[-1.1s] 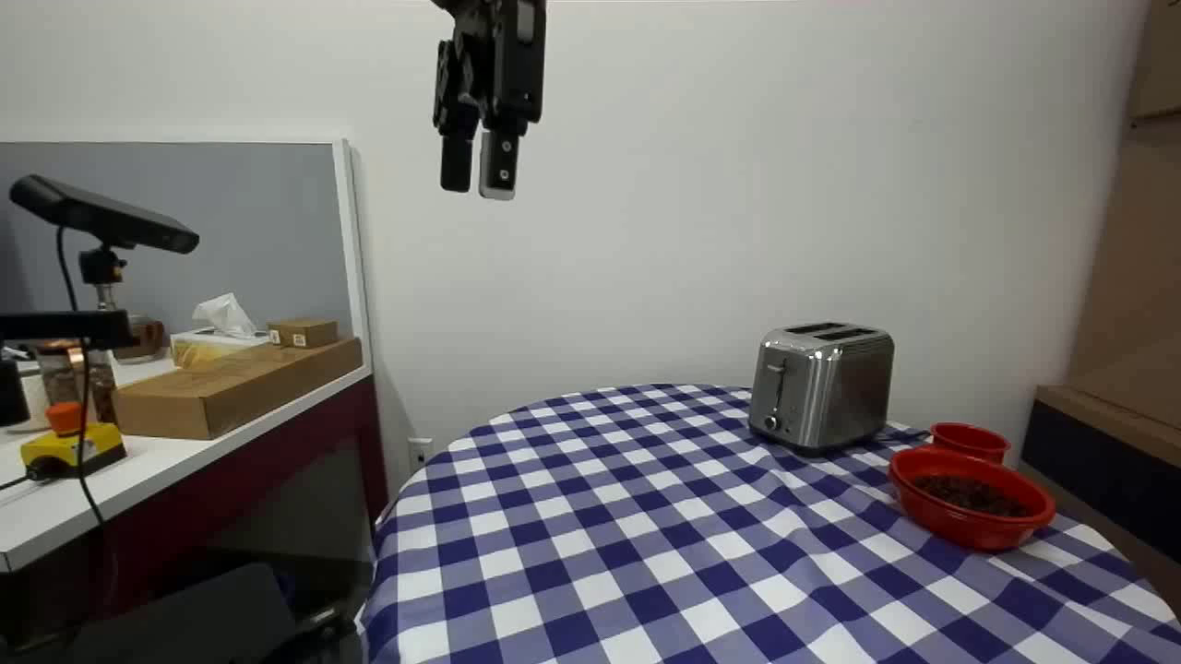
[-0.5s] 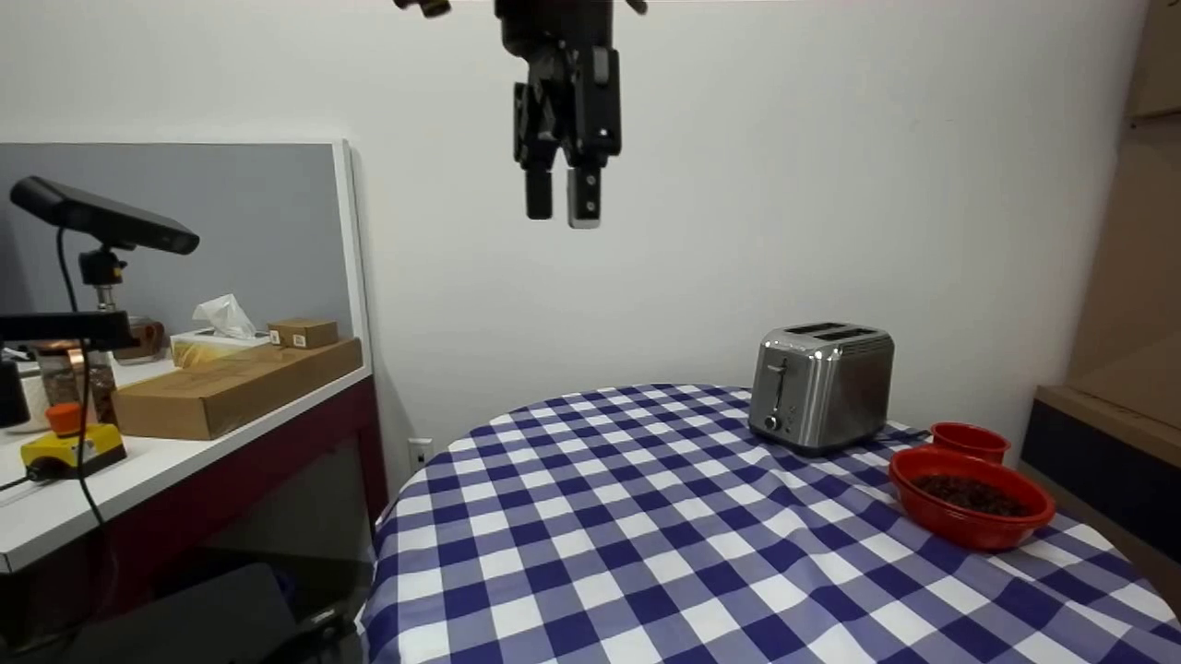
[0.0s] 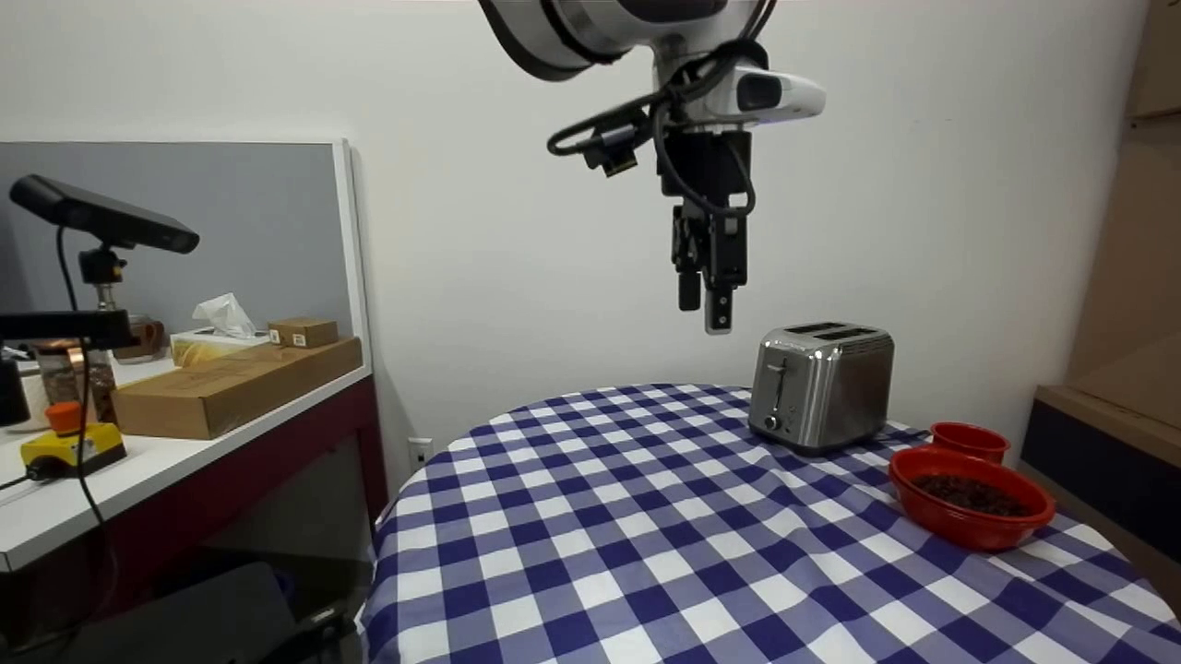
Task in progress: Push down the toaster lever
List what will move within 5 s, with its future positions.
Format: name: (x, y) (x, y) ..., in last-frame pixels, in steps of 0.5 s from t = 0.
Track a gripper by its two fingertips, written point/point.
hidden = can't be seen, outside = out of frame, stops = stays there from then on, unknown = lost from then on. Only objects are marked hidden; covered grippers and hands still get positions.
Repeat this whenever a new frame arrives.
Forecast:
black toaster lever: (775, 367) (775, 367) (775, 367) (775, 367) (775, 368) (775, 369) (775, 370) (775, 392) (777, 406) stops
robot gripper: (688, 310)/(718, 332) (686, 301)/(720, 316) (703, 295)/(747, 300) (737, 303)/(789, 303) (754, 320)/(800, 322) (762, 340)/(794, 345) (771, 360)/(788, 368) (770, 387)/(783, 398) (773, 399)/(787, 409) (757, 397)/(780, 408) (729, 358)/(763, 368)

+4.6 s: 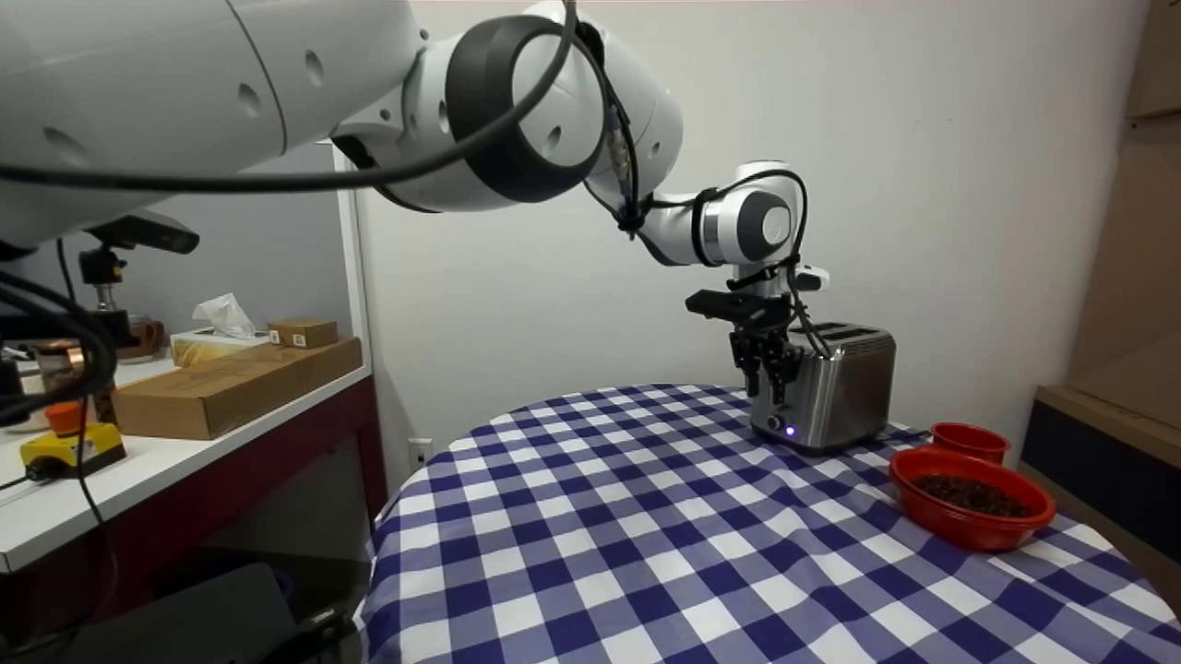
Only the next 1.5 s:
robot gripper: (753, 397)/(779, 408) (723, 348)/(760, 358) (692, 299)/(741, 308) (668, 260)/(725, 267)

